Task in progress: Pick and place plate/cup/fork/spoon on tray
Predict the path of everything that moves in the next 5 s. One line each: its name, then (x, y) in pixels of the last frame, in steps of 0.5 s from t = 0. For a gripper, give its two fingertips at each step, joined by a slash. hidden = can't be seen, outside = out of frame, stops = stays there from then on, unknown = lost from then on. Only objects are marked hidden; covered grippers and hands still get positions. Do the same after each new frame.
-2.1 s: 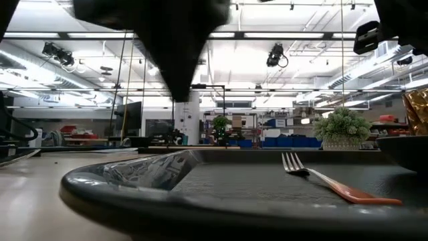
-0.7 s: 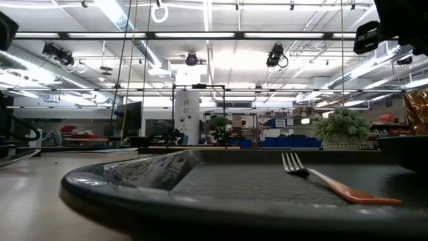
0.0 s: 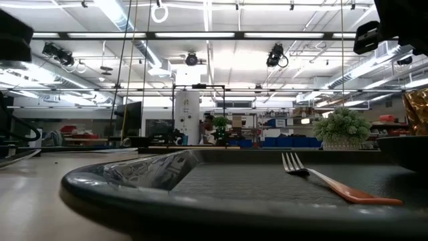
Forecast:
spoon with wooden handle: (13, 159) (13, 159) (13, 159) (21, 149) (51, 120) (168, 93) (248, 89) (281, 142) (268, 159) (270, 165) (277, 172)
left gripper: outside outside outside outside (68, 114)/(80, 116) (158, 96)/(175, 82) (234, 103)/(248, 85) (260, 146)/(277, 134) (248, 160)/(269, 150) (263, 142)/(284, 131) (286, 117)/(307, 107)

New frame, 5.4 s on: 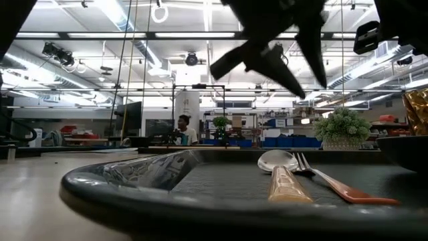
spoon with wooden handle: (284, 177) (284, 177) (284, 177) (284, 177) (289, 177) (312, 176) (318, 181) stops
fork with orange handle: (336, 183) (336, 183) (336, 183) (336, 183) (336, 183) (336, 183) (340, 182) (341, 182) (341, 182) (341, 182) (345, 183)
left gripper: (304, 98)/(326, 88) (300, 113)/(318, 106) (296, 129)/(309, 124) (293, 143)/(303, 141) (293, 154)/(301, 152) (285, 162)/(294, 160) (291, 146)/(303, 146) (310, 139)/(331, 135) (320, 147)/(349, 141) (318, 173)/(346, 174) (323, 176)/(350, 177)

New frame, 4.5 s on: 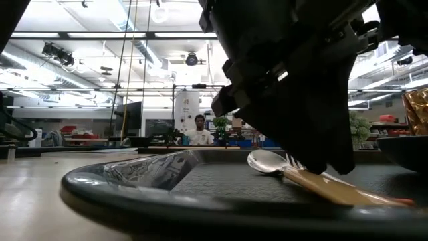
fork with orange handle: (341, 182) (345, 183) (353, 183) (354, 183) (354, 183) (357, 183) stops
left gripper: (318, 173)/(346, 174) (323, 176)/(350, 177) (328, 179)/(353, 183) (331, 150)/(357, 147) (314, 163)/(325, 162) (322, 164)/(332, 164) (314, 135)/(322, 134) (304, 75)/(308, 74) (295, 67)/(299, 66) (277, 26)/(281, 23) (228, 13)/(232, 11)

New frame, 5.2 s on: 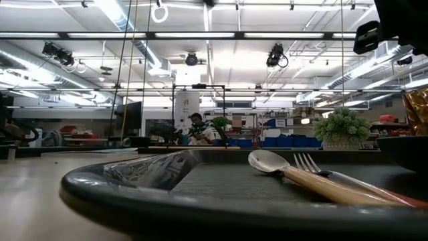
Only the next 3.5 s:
left gripper: (209, 7)/(213, 6) (164, 47)/(169, 44) outside outside outside outside outside outside

